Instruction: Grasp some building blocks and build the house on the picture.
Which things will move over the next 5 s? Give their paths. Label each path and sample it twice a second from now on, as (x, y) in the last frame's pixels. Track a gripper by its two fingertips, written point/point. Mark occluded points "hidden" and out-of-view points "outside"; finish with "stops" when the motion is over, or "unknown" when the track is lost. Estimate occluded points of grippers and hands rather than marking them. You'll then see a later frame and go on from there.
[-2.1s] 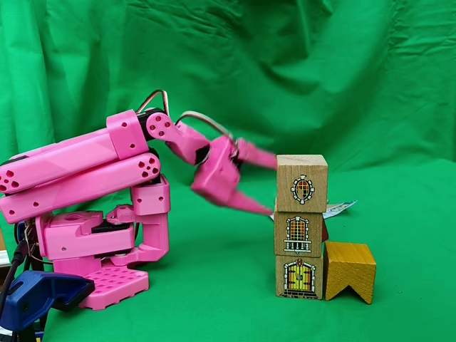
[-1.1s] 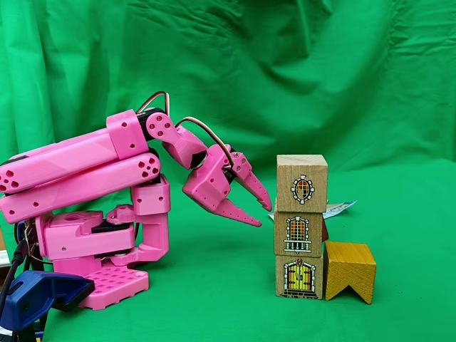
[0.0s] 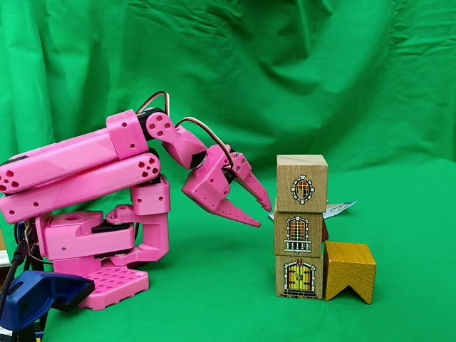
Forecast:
pink robot gripper: (260, 224)/(270, 209) (269, 183)/(273, 167) (278, 161)/(277, 148) (287, 168)/(281, 162) (291, 177)/(282, 174) (288, 178)/(280, 175) (288, 183)/(280, 180) (290, 187)/(282, 184) (292, 189)/(283, 186) (292, 190)/(284, 187) (291, 194)/(283, 190)

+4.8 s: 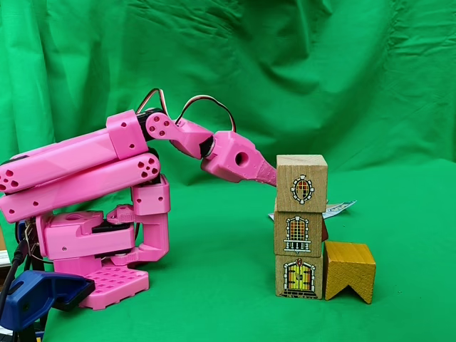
pink robot gripper: (292, 190)/(284, 187) (289, 200)/(281, 196) (303, 200)/(295, 196) (314, 203)/(304, 199) (318, 207)/(304, 201) (322, 204)/(303, 196) (324, 204)/(303, 196) (327, 204)/(307, 196) (328, 203)/(309, 195) (328, 203)/(310, 196) (329, 203)/(313, 197)

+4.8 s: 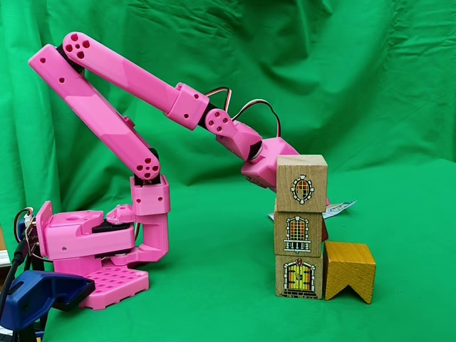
red wooden wedge block: (308, 212) (308, 212) (320, 215) (323, 207) (329, 188) (334, 152) (359, 99) (383, 101) (386, 130) (374, 155) (363, 176)
pink robot gripper: (328, 203)/(311, 196) (329, 202)/(316, 197) (328, 200)/(319, 197) (331, 188)/(322, 187) (335, 168)/(325, 168) (335, 132)/(324, 135) (358, 73)/(345, 82) (383, 73)/(366, 83) (390, 102)/(370, 110) (383, 130)/(363, 135) (374, 150)/(354, 154)

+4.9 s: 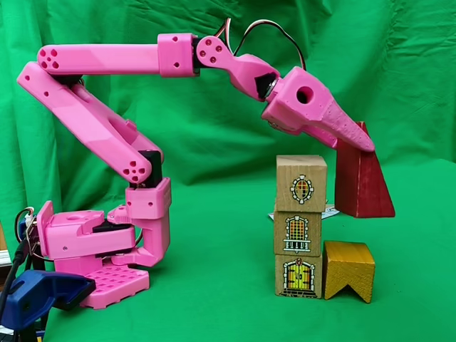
red wooden wedge block: (362, 175) (366, 180) (363, 183) (354, 191) (346, 203) (346, 209) stops
pink robot gripper: (373, 150)/(353, 153) (378, 153)/(358, 157) (376, 157)/(355, 160) (367, 167)/(348, 169) (360, 175)/(339, 175) (360, 163)/(335, 163) (358, 136)/(334, 141) (356, 110)/(333, 118) (328, 127)/(302, 132) (308, 116)/(279, 124) (300, 134)/(271, 140)

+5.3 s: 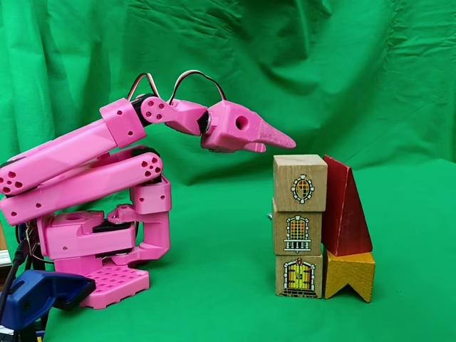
pink robot gripper: (295, 145)/(266, 150) (295, 153)/(265, 156) (295, 157)/(269, 160) (294, 162)/(279, 162) (290, 168)/(279, 154) (285, 175)/(274, 137) (283, 175)/(278, 143) (280, 174)/(277, 159) (276, 173)/(276, 160) stops

